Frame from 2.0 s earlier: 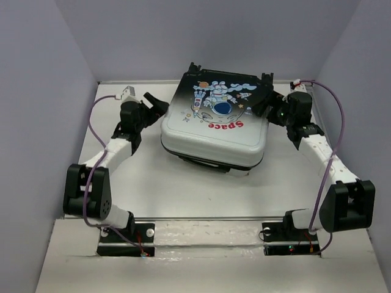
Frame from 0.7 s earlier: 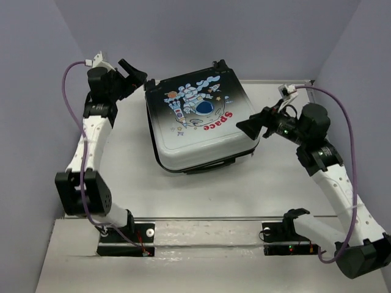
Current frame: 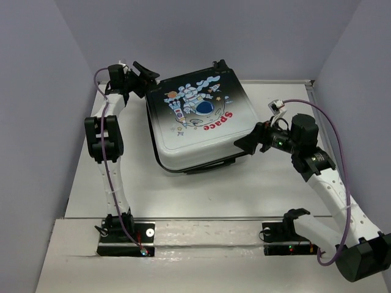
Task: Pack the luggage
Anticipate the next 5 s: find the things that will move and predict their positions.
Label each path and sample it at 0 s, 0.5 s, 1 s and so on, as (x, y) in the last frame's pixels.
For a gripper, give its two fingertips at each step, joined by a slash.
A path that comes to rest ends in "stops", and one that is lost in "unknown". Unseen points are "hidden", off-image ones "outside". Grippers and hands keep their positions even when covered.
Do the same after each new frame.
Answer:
black and white space-print suitcase: (202, 118) (202, 118) (204, 116) (205, 116) (205, 116) (206, 115) (208, 115) (209, 115) (213, 113) stops
robot's left gripper: (153, 88)/(159, 75) (155, 83)/(157, 73) (148, 71)/(150, 61) (141, 30)/(146, 22) (152, 81)/(160, 69) (166, 79)/(171, 67) (167, 74)/(168, 67) (166, 74)/(168, 66) (163, 77)/(166, 69) (157, 60)/(161, 52) (160, 60)/(165, 53)
robot's right gripper: (234, 142)/(245, 136) (233, 142)/(244, 137) (233, 145)/(244, 142) (233, 146)/(245, 144) (234, 146)/(246, 144) (233, 147)/(246, 145) (233, 148)/(246, 147) (234, 148)/(247, 146) (234, 149)/(247, 148) stops

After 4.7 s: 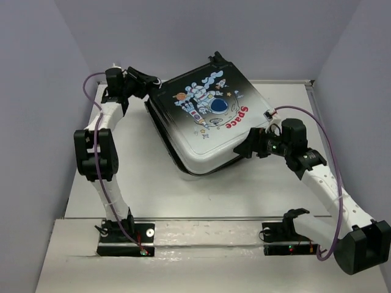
black and white space-print suitcase: (210, 116) (211, 112) (206, 117) (206, 120) (206, 121) (206, 121) (201, 119) (196, 116) (193, 114) stops
robot's left gripper: (153, 85)/(157, 77) (155, 58)/(159, 51) (148, 69)/(152, 61) (145, 88)/(149, 79) (143, 94)/(148, 86) (117, 82)/(130, 70) (149, 153)/(157, 147) (152, 157)/(160, 152) (149, 157)/(158, 151) (151, 155)/(159, 150) (155, 158)/(163, 153)
robot's right gripper: (234, 148)/(247, 147) (236, 153)/(249, 150) (236, 147)/(249, 145) (239, 146)/(251, 143) (245, 146)/(248, 145) (240, 159)/(240, 159) (235, 167)/(235, 167) (211, 167)/(211, 167) (200, 167)/(207, 164) (262, 143)/(265, 144) (253, 139)/(260, 139)

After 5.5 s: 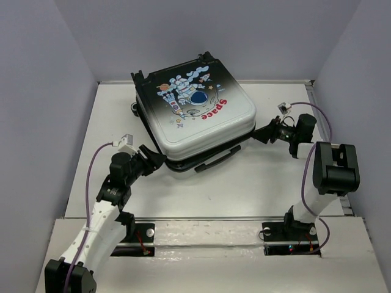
black and white space-print suitcase: (193, 114) (193, 114) (192, 112) (192, 111) (194, 111) (202, 111) (205, 113) (206, 113) (206, 113) (206, 113) (209, 116)
robot's left gripper: (157, 160)/(165, 156) (158, 159)/(166, 155) (155, 156)/(162, 151) (161, 155)/(168, 151) (150, 155)/(158, 149) (170, 162)/(176, 159) (176, 166)/(181, 163) (188, 167)/(188, 167) (181, 165)/(182, 165) (179, 158)/(181, 157) (179, 155)/(179, 155)
robot's right gripper: (250, 134)/(253, 131) (250, 136)/(250, 136) (234, 140)/(234, 140) (211, 157)/(211, 157) (186, 163)/(186, 163) (187, 198)/(198, 190) (208, 168)/(220, 165) (214, 169)/(227, 164) (214, 164)/(227, 158) (217, 158)/(218, 158) (194, 169)/(195, 168)

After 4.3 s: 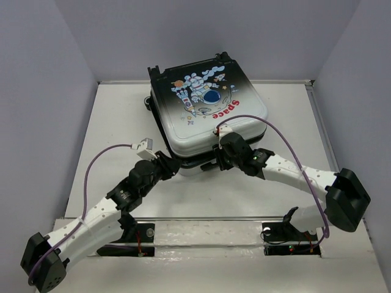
black and white space-print suitcase: (206, 113) (206, 113) (213, 120) (226, 138) (226, 138) (225, 137) (222, 137) (220, 141) stops
robot's left gripper: (177, 162)/(181, 161) (183, 157)/(183, 157) (179, 158)/(181, 157) (161, 114)/(177, 107) (165, 103)/(178, 93) (170, 96)/(178, 87) (164, 81)/(172, 72) (156, 110)/(165, 100) (156, 113)/(164, 103) (145, 120)/(157, 108) (139, 114)/(145, 111)
robot's right gripper: (218, 160)/(222, 158) (206, 167)/(207, 167) (198, 172)/(199, 172) (224, 200)/(238, 190) (236, 186)/(239, 185) (232, 184)/(244, 181) (228, 186)/(244, 180) (236, 197)/(247, 192) (241, 193)/(249, 191) (245, 187)/(255, 187) (261, 184)/(261, 184)

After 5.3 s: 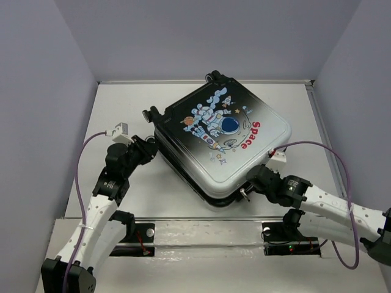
black and white space-print suitcase: (220, 139) (202, 124) (193, 119) stops
robot's left gripper: (155, 145)/(157, 144) (147, 135)/(161, 126) (117, 115)/(125, 100) (124, 104)/(131, 89) (127, 95)/(130, 86) (127, 95)/(130, 86) (126, 84)/(129, 75) (126, 94)/(130, 84) (127, 102)/(131, 93) (128, 104)/(132, 95) (123, 111)/(132, 96)
robot's right gripper: (257, 180)/(257, 180) (243, 155)/(243, 155) (230, 147)/(231, 147) (226, 149)/(236, 149) (232, 159)/(237, 159) (232, 150)/(244, 153) (231, 151)/(234, 152) (231, 150)/(234, 151) (232, 150)/(235, 150) (233, 148)/(238, 150) (231, 153)/(237, 152)

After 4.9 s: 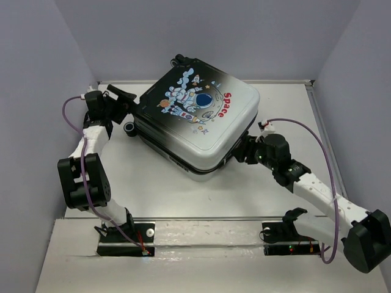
black and white space-print suitcase: (194, 118) (194, 118) (194, 118) (194, 118) (194, 118) (193, 116) (197, 115) (202, 112) stops
robot's left gripper: (127, 111)/(134, 96) (118, 110)/(124, 104) (169, 164)/(172, 162) (181, 168)/(184, 167) (182, 168)/(186, 167) (186, 167)/(190, 166) (195, 168)/(199, 167) (183, 157)/(199, 154) (135, 105)/(149, 95) (129, 111)/(139, 98) (134, 106)/(141, 92)
robot's right gripper: (231, 152)/(239, 151) (228, 162)/(229, 161) (221, 165)/(226, 160) (220, 161)/(225, 156) (219, 161)/(224, 157) (220, 160)/(220, 160) (205, 178)/(205, 178) (203, 172)/(203, 172) (202, 174)/(202, 174) stops

